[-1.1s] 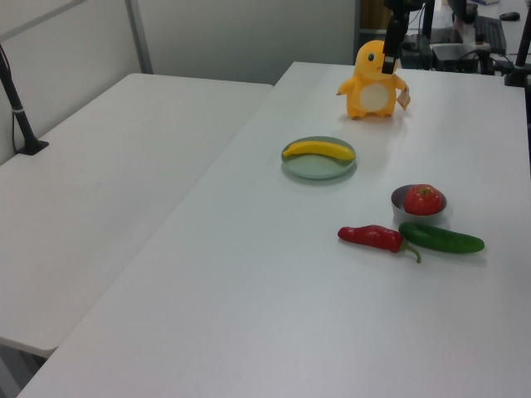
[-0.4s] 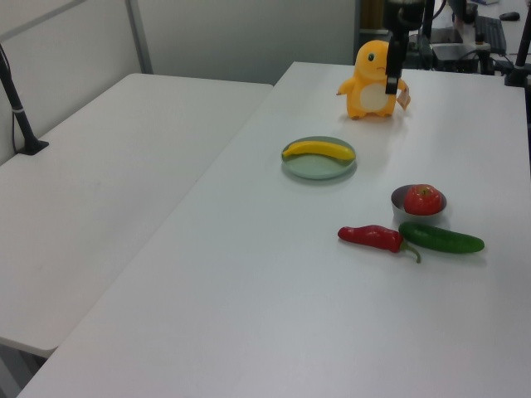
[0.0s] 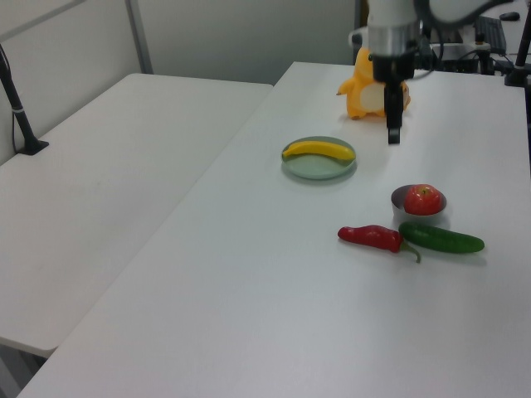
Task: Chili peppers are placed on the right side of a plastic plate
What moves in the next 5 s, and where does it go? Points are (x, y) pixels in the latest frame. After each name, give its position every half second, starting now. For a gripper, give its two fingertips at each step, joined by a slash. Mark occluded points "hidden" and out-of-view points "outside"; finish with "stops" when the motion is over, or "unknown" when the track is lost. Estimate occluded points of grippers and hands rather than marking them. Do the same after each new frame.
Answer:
red chili pepper: (376, 239) (376, 239) (376, 239) (376, 239) (376, 239) (375, 240) (372, 235) (356, 203) (349, 156) (352, 113) (356, 99)
gripper: (393, 123)/(393, 142) (378, 173)/(375, 194) (366, 200)/(361, 222) (362, 214)/(354, 237) (364, 226)/(356, 249) (362, 236)/(358, 247) (359, 233)/(356, 243) (343, 206)/(339, 215) (336, 146)/(330, 153) (339, 110)/(335, 117) (349, 89)/(347, 97)

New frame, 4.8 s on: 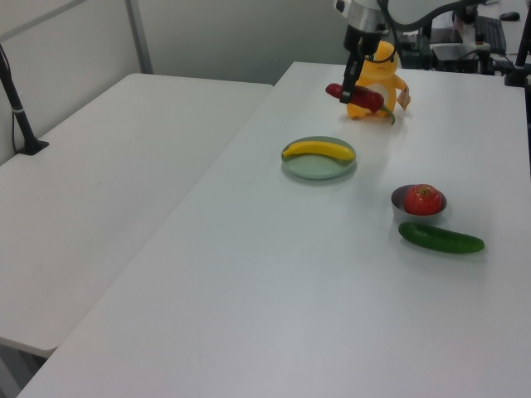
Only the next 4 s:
red chili pepper: (359, 98) (352, 102) (344, 120) (340, 127) (342, 134) stops
gripper: (348, 94)/(345, 101) (343, 97)/(340, 104) (335, 113)/(333, 122) (330, 120)/(328, 129) (330, 103)/(325, 121) (332, 57)/(325, 78) (371, 30)/(361, 46) (404, 44)/(393, 56) (402, 62)/(399, 75)

